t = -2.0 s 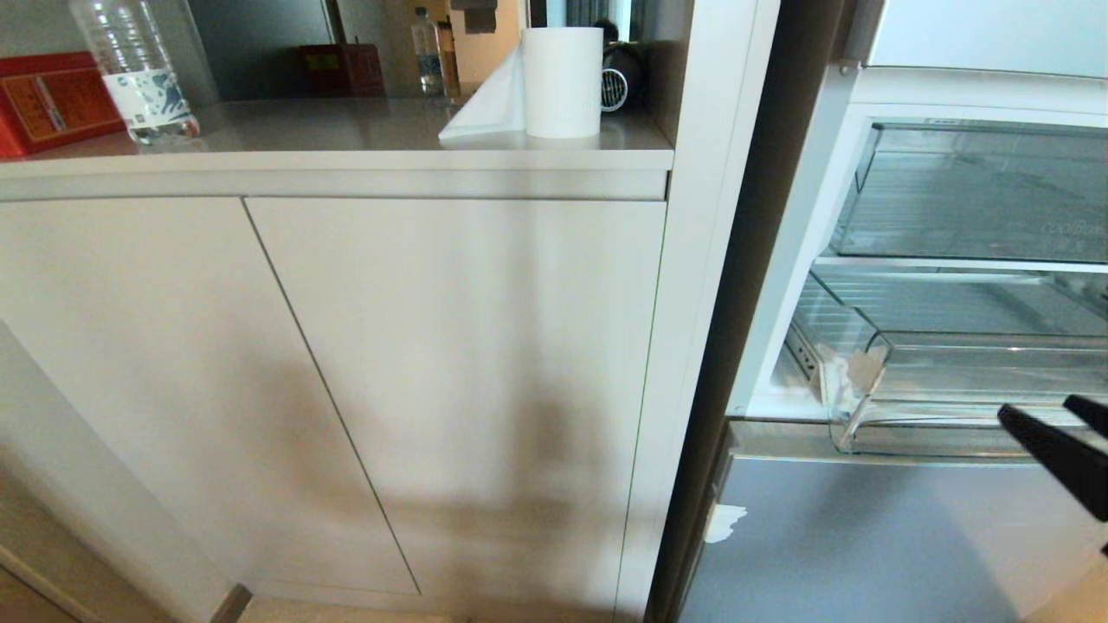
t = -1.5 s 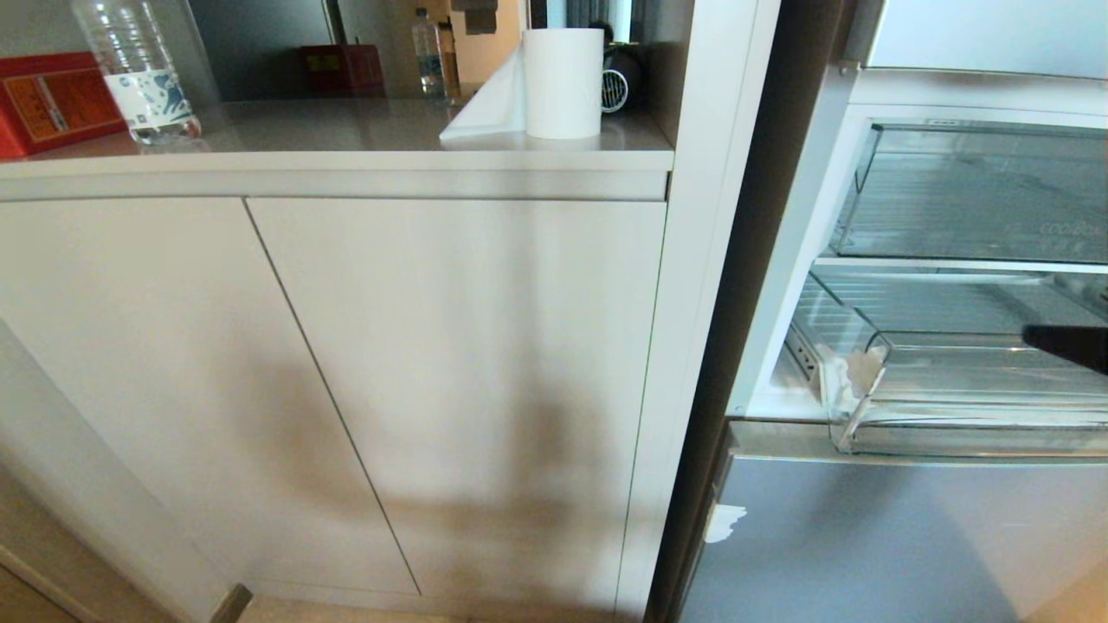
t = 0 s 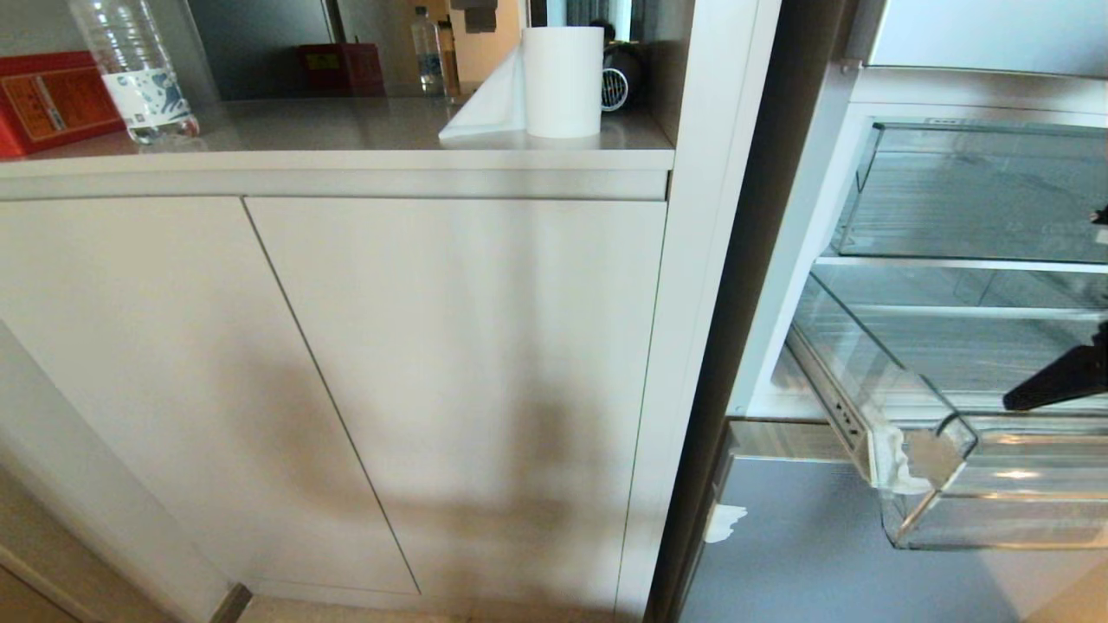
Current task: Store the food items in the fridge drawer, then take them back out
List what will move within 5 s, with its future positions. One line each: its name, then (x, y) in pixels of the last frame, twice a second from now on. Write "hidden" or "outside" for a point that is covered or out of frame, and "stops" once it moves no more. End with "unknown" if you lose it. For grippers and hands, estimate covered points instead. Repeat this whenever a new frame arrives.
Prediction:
clear plastic fridge drawer: (990, 410) (995, 420) (997, 426) (997, 426) (997, 426) (986, 420) (914, 390) (745, 355) (609, 342) (537, 348) (537, 348)
silver fridge door: hidden hidden hidden hidden hidden hidden hidden (966, 253) (930, 251) (886, 247) (886, 247)
robot's right gripper: (1084, 380) outside outside stops

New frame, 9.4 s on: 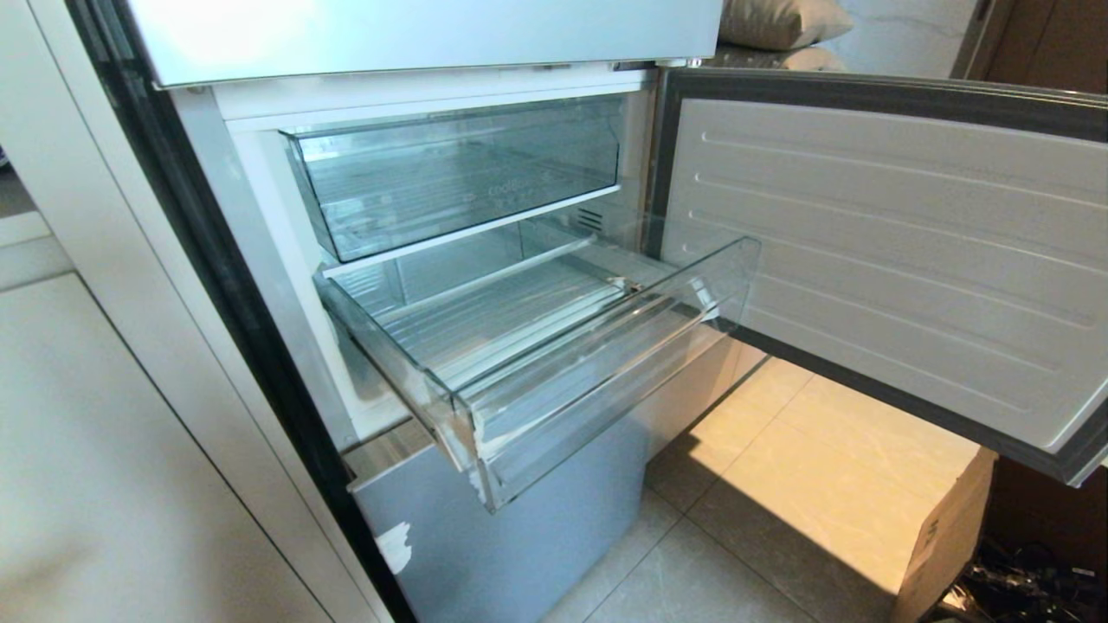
red apple: hidden (1056, 270) (850, 225) (721, 211) (653, 220) (620, 291) (644, 302) (653, 300) (660, 297) stops
robot's right gripper: outside outside (854, 211) (703, 200) (651, 208) (632, 209) (659, 189) (1007, 127) outside stops

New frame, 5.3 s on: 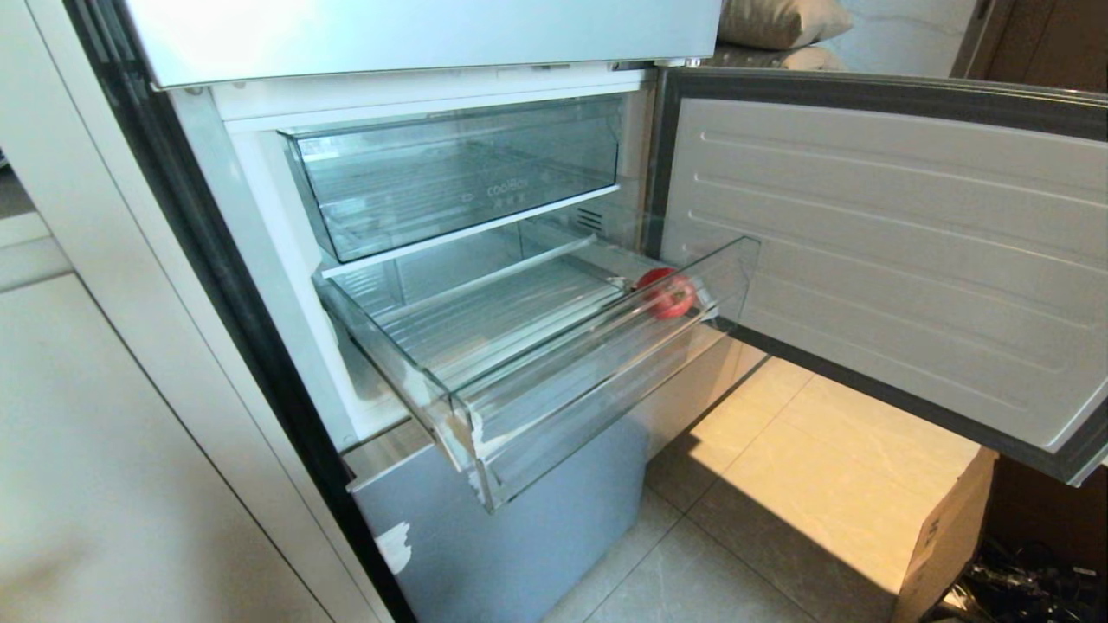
small orange pumpkin: hidden hidden hidden hidden hidden hidden hidden (1023, 304) (739, 213) (699, 251) (659, 289)
robot's right gripper: outside outside outside outside outside outside outside (1050, 303) (747, 210) (652, 207) (607, 232)

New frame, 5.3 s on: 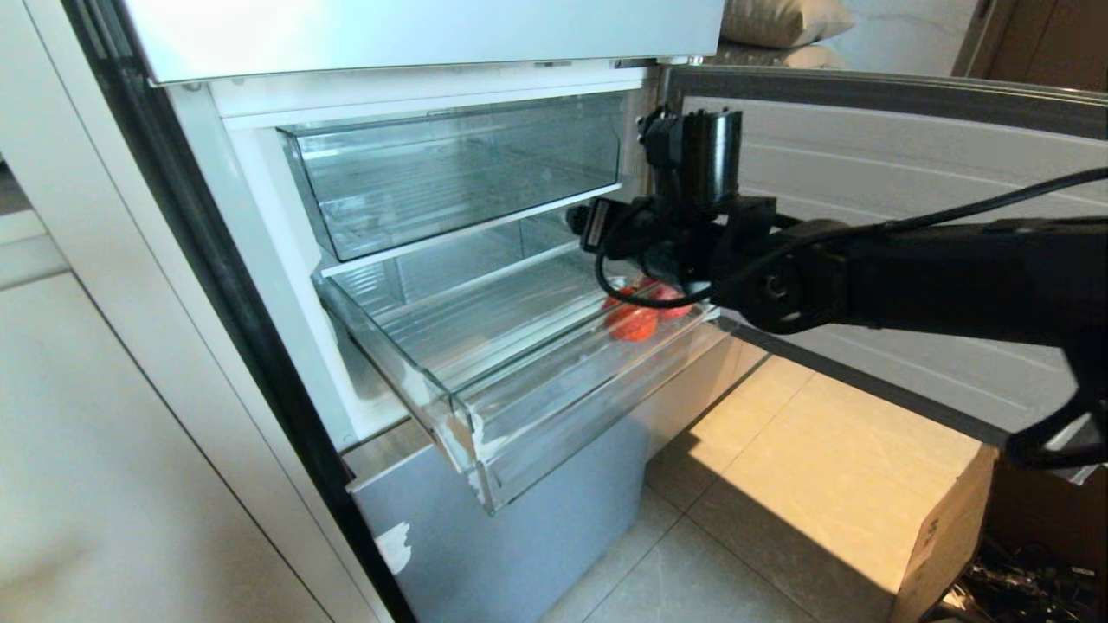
clear plastic fridge drawer: (537, 348) (537, 348) (537, 348) (520, 331) (501, 312) (482, 293) (469, 284) stops
red apple: (665, 294) (665, 294) (665, 294) (638, 283) (607, 270) (577, 257) (558, 248) stops
small orange pumpkin: (632, 315) (627, 317) (627, 317) (599, 304) (568, 290) (537, 276) (518, 265) stops
robot's right gripper: (608, 217) (684, 249) (779, 370) (704, 390) (619, 346) (612, 274) (930, 308) outside stops

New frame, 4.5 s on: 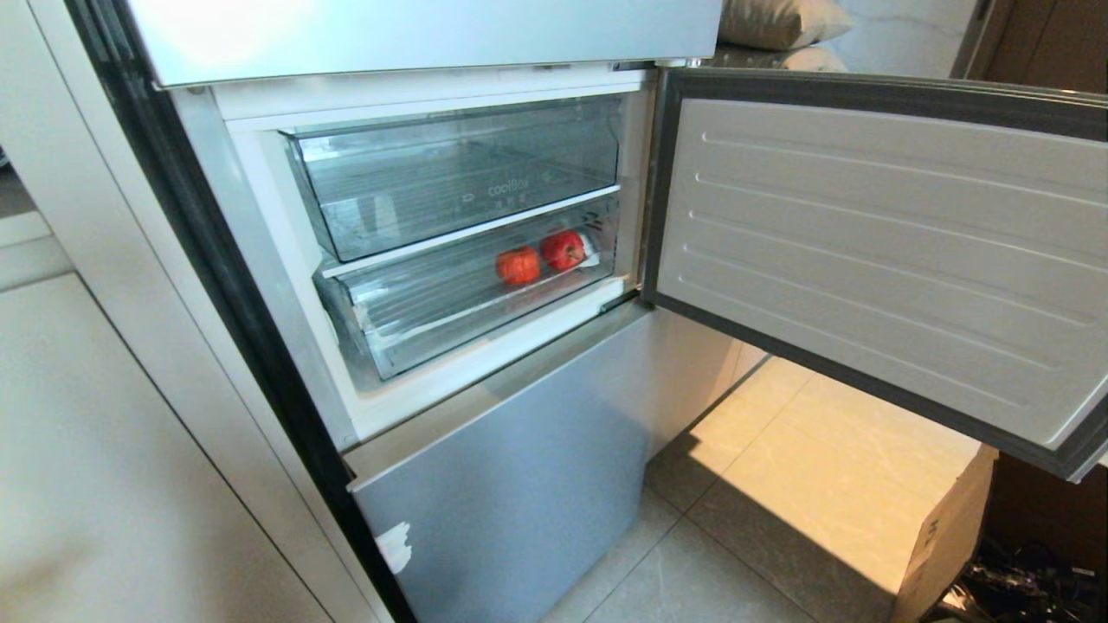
silver fridge door: (886, 247) (886, 247) (887, 249) (889, 258) (893, 275) (895, 290) (895, 304) (882, 317) (854, 329) (761, 322) (593, 293)
robot's right gripper: outside outside outside outside outside outside outside outside (953, 318) (749, 254) (600, 232)

